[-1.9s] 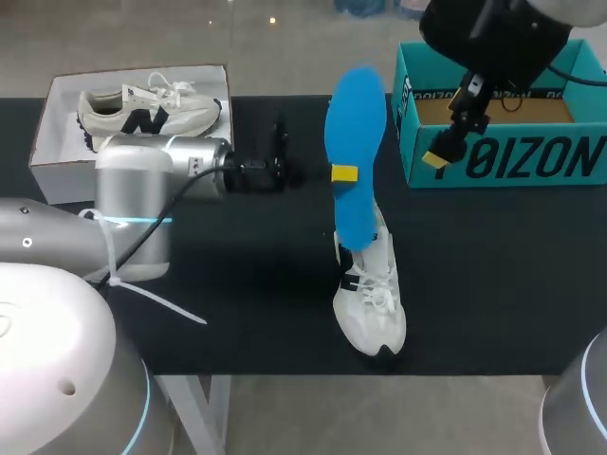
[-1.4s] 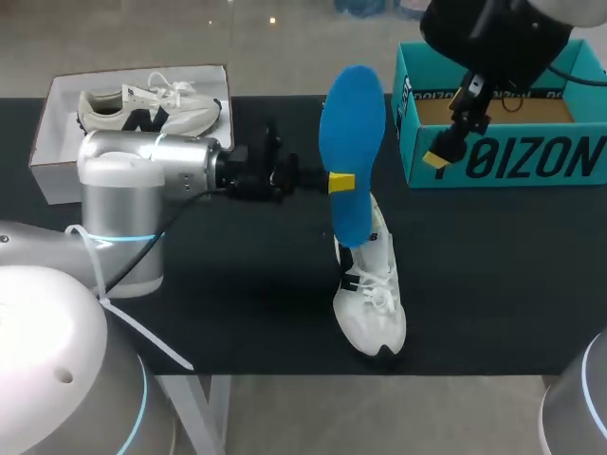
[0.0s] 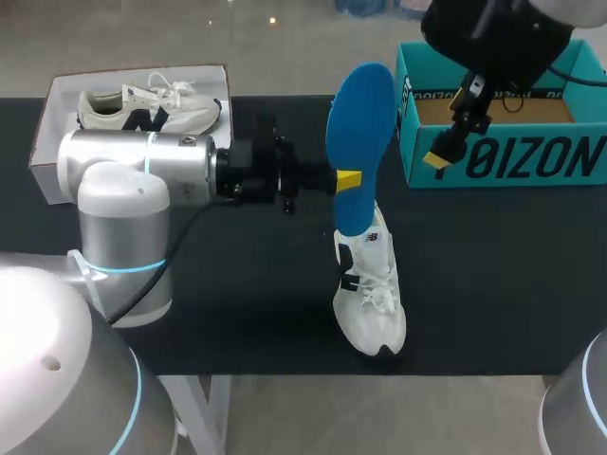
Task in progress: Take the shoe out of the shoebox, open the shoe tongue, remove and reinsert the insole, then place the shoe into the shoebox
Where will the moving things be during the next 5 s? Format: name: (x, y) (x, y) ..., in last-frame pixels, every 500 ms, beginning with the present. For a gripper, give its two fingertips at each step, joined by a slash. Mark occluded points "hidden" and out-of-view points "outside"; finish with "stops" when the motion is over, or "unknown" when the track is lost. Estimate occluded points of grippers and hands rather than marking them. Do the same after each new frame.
black and blue insole: (359, 142) (340, 182) (338, 190) (337, 201) (340, 222) (337, 239) (332, 254) (326, 247) (298, 216) (296, 192) (314, 177)
left gripper: (362, 178)/(360, 181) (339, 204)/(338, 208) (338, 206)/(337, 209) (338, 208)/(337, 211) (338, 213)/(337, 211) (335, 221)/(336, 217) (331, 231)/(332, 227) (325, 223)/(326, 219) (300, 187)/(301, 182) (299, 167)/(301, 163) (319, 156)/(321, 152)

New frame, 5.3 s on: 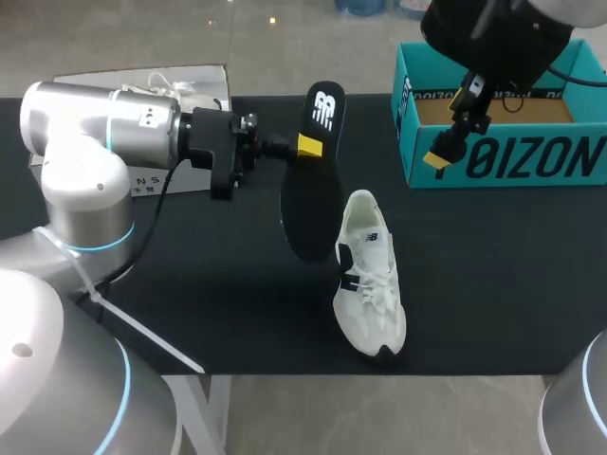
black and blue insole: (315, 174) (315, 174) (330, 156) (351, 153) (364, 152) stops
left gripper: (321, 154)/(322, 150) (321, 154)/(322, 150) (332, 136)/(334, 131) (353, 131)/(354, 127) (365, 129)/(366, 124) stops
right gripper: (431, 164)/(452, 110) (431, 164)/(452, 110) (431, 164)/(452, 110) (426, 161)/(449, 111) (426, 163)/(444, 124) (430, 167)/(435, 145) (423, 164)/(420, 149) (405, 158)/(404, 147) (388, 151)/(389, 143) (374, 145)/(379, 140) (368, 147)/(372, 146)

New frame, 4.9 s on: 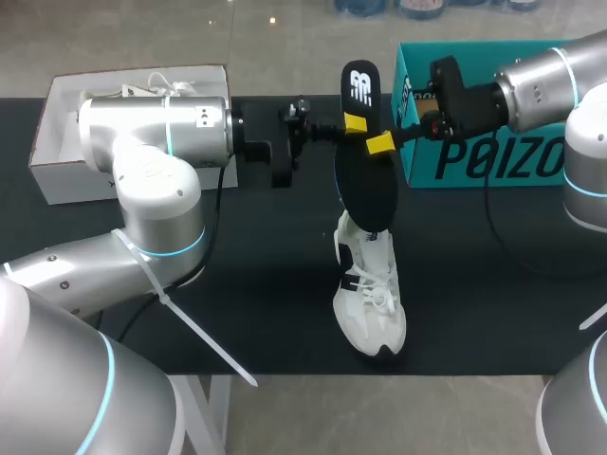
left gripper: (365, 129)/(366, 125) (366, 129)/(367, 125) (365, 129)/(366, 125) (365, 130)/(367, 125) (346, 161)/(353, 126) (321, 189)/(328, 132) (304, 196)/(305, 138) (305, 195)/(305, 136) (300, 194)/(300, 133) (281, 204)/(284, 138) (248, 232)/(254, 164)
right gripper: (368, 147)/(373, 145) (370, 148)/(373, 147) (373, 148)/(376, 146) (373, 148)/(375, 148) (379, 149)/(381, 149) stops

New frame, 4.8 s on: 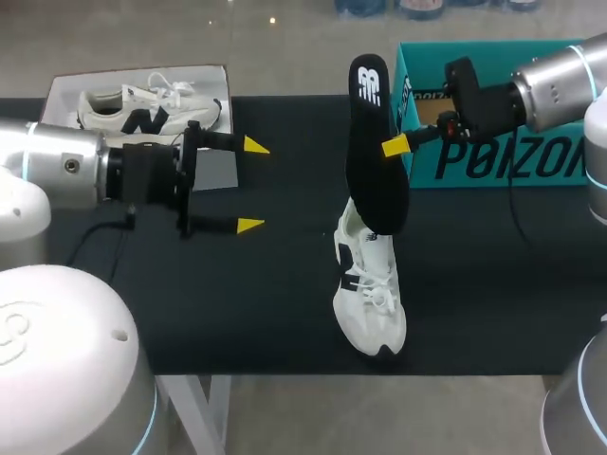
black and blue insole: (375, 150) (375, 150) (375, 150) (376, 147) (381, 133) (373, 141) (361, 158) (360, 175) (364, 182) (365, 172) (365, 181)
left gripper: (265, 221)/(270, 153) (229, 244)/(234, 177) (214, 249)/(221, 184) stops
right gripper: (383, 150)/(385, 151) (383, 150)/(385, 151) (383, 150)/(385, 151) (384, 148)/(386, 149) (389, 134)/(391, 135) (382, 141)/(383, 142) (369, 157)/(371, 158) (368, 173)/(370, 174) (370, 179)/(372, 180) (371, 172)/(373, 173) (372, 182)/(374, 183)

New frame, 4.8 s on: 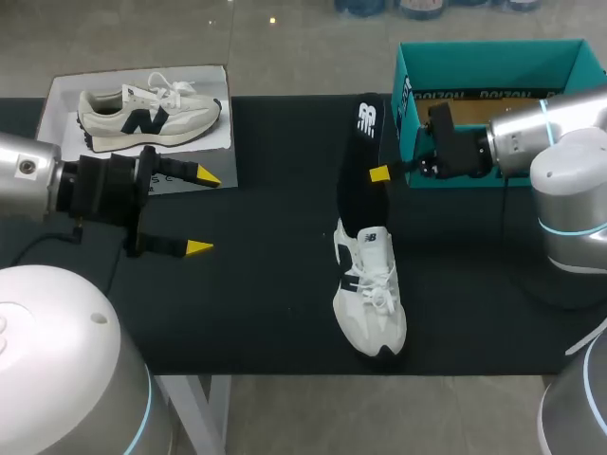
black and blue insole: (364, 175) (366, 194) (367, 212) (366, 215) (366, 214) (365, 222) (365, 240) (365, 238) (367, 250) (368, 261) (367, 263)
right gripper: (371, 175)/(373, 176) (373, 196)/(375, 197) (375, 217)/(377, 218) (372, 210)/(376, 216) (373, 198)/(377, 203) (377, 204)/(378, 206) (376, 223)/(377, 225) (376, 206)/(377, 209) (378, 214)/(380, 216) (378, 222)/(379, 224) (374, 215)/(377, 218)

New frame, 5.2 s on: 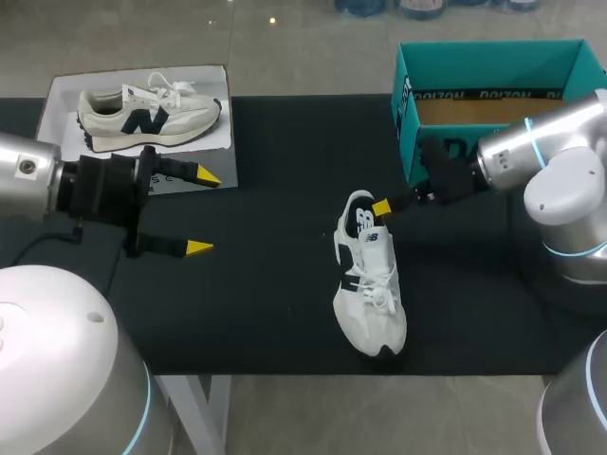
black and blue insole: (367, 264) (368, 269) (369, 273) stops
right gripper: (374, 210)/(377, 214) (369, 219)/(372, 222) (366, 222)/(368, 224) (363, 202)/(366, 204) (360, 183)/(364, 185) (354, 197)/(390, 194) (346, 218)/(387, 211) (360, 216)/(370, 214) (363, 226)/(367, 225) (359, 241)/(363, 240) (358, 245)/(362, 244)

